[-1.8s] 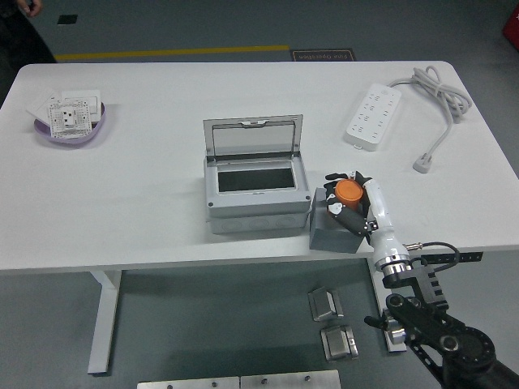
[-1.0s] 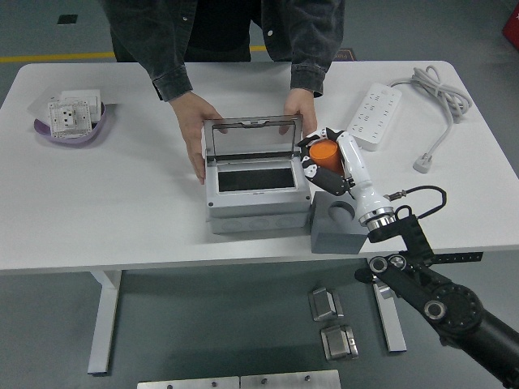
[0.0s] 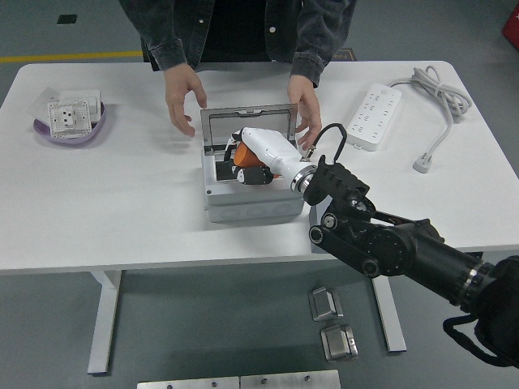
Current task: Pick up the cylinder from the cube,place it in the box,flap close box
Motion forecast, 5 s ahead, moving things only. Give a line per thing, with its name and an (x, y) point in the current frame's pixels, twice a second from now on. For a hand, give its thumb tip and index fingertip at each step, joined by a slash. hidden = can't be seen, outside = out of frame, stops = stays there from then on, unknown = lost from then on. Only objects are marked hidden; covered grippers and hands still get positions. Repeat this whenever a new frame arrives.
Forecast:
gray box with clear hinged lid: (253, 164) (253, 164) (253, 164) (253, 164) (253, 164) (253, 164) (254, 172) (254, 177) stops
gray cube with round recess: (339, 223) (339, 223) (339, 223) (342, 208) stops
five-fingered robot hand: (234, 167)/(225, 159) (229, 170)/(215, 152) (219, 179)/(215, 130) (221, 150)/(223, 90) (240, 100)/(241, 59) (253, 108)/(255, 75) (240, 137)/(240, 102) (234, 164)/(231, 129) (270, 142)/(272, 105) (323, 119)/(331, 84) (399, 132)/(412, 110)
human hand on the left: (204, 107)/(193, 135) (192, 83)/(188, 95) (186, 68)/(183, 78) (170, 61)/(166, 70) (49, 39)/(43, 47) outside outside (32, 61)/(55, 62) outside outside outside
human hand on the right: (292, 112)/(304, 148) (313, 116)/(327, 134) (342, 185)/(363, 208) (327, 136)/(350, 151) (168, 64)/(179, 68) outside outside outside outside outside outside

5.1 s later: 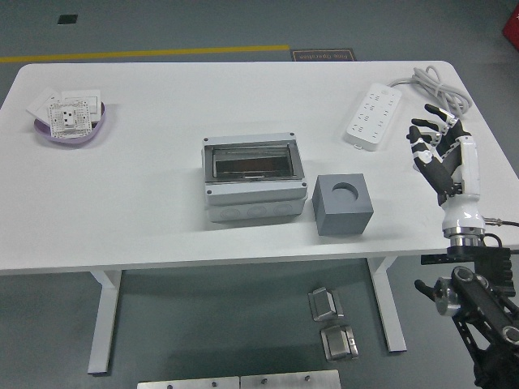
five-fingered robot hand: (413, 127)/(425, 106) (453, 113)/(461, 96) (455, 113)/(465, 94) (457, 112)/(470, 93) (461, 110)/(474, 92) (465, 107)/(480, 89) (472, 104)/(487, 86) (475, 103)/(488, 86) stops

